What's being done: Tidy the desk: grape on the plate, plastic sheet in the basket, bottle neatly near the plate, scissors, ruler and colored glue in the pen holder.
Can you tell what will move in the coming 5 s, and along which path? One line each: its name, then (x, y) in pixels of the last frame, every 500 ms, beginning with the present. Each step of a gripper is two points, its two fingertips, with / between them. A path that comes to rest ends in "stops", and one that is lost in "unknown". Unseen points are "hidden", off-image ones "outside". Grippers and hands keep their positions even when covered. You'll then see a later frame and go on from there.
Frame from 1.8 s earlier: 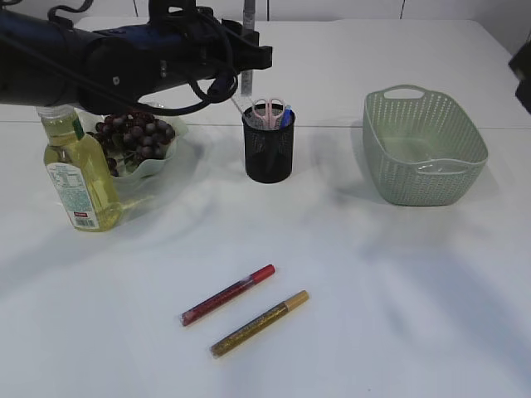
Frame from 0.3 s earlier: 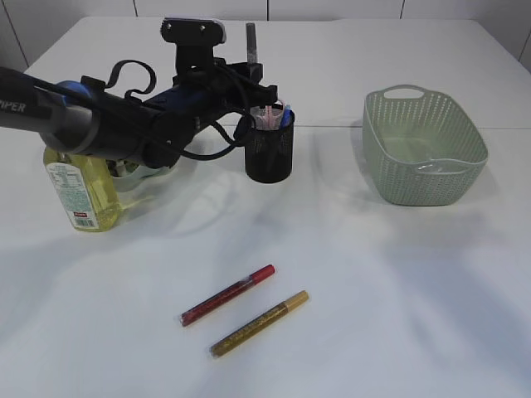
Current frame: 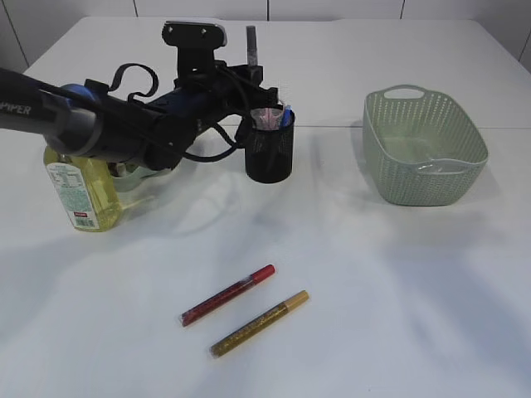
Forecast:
silver glitter glue pen: (253, 74) (256, 67) (270, 138) stops
robot's left gripper: (253, 72)/(261, 73) (256, 65)/(265, 66) (255, 69)/(265, 70) (251, 59)/(264, 60) (224, 104)/(238, 106) (193, 176)/(210, 181) (208, 215)/(224, 224) (209, 243)/(227, 257) (220, 268)/(235, 285) (215, 282)/(229, 299) (218, 281)/(232, 297)
robot's right gripper: outside outside outside outside outside (518, 144)/outside (502, 190)/(529, 181) outside outside stops

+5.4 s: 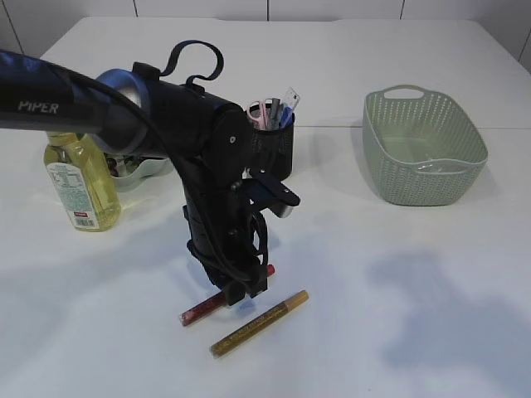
red glitter glue pen: (228, 295) (228, 295) (229, 297) (230, 298) (231, 295) (234, 266) (215, 223) (223, 113) (238, 67) (253, 63) (258, 72)
robot's left gripper: (220, 279)/(234, 296) (223, 284)/(237, 300) (224, 292)/(236, 306) (229, 292)/(235, 299) (229, 298)/(233, 303) (232, 257)/(238, 262) (211, 221)/(218, 224) (230, 109)/(237, 112) (247, 49)/(254, 51) (267, 56)/(274, 58) (258, 67)/(264, 68)

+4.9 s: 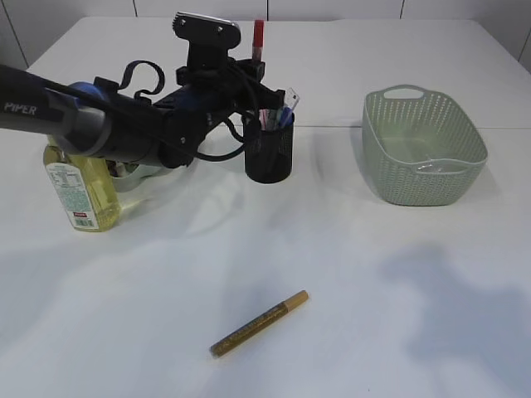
red glitter glue pen: (256, 70) (266, 78) (267, 84) hidden (259, 135) (259, 135) (259, 135) (259, 135) (259, 135) hidden hidden
robot's left gripper: (257, 66)/(263, 68) (267, 75)/(273, 76) (267, 81)/(274, 82) (263, 99)/(279, 103) (257, 73)/(274, 77) (214, 131)/(232, 137) (219, 187)/(236, 199) (222, 232)/(242, 246) (249, 291)/(267, 308) (249, 304)/(265, 322) (256, 300)/(272, 317)

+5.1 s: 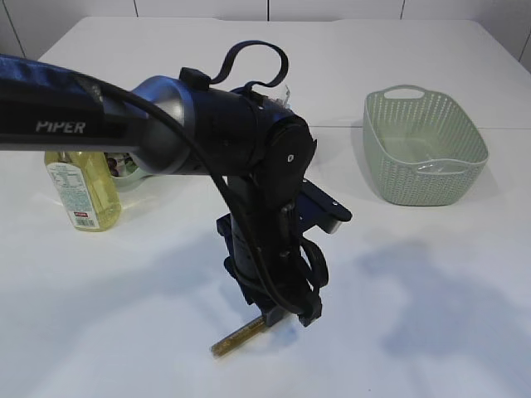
gold glitter glue pen: (260, 323) (260, 323) (260, 323) (260, 323) (260, 323) (260, 323) (260, 323) (260, 322) (273, 265) (260, 195) (255, 97)
robot's left gripper: (256, 299)/(272, 317) (248, 298)/(263, 316) (250, 312)/(265, 329) (250, 313)/(266, 330) (252, 313)/(268, 330) (253, 313)/(268, 330) (253, 313)/(266, 327) (259, 317)/(264, 322) (272, 262)/(278, 266) (262, 209)/(268, 212) (238, 68)/(244, 68)

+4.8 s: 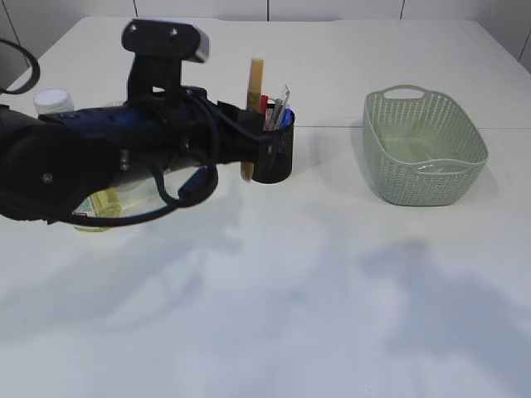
gold glitter glue pen: (252, 119) (258, 63) (266, 66) (265, 64) (266, 73) (268, 86) hidden (262, 137) stops
robot's left gripper: (251, 122)/(258, 124) (253, 49)/(259, 50) (271, 69)/(276, 69) (266, 63)/(271, 64) (268, 83)/(273, 84) (269, 85)/(275, 86) (262, 93)/(284, 98) (256, 75)/(280, 80) (201, 78)/(226, 87) (87, 26)/(121, 37) outside/(9, 26)

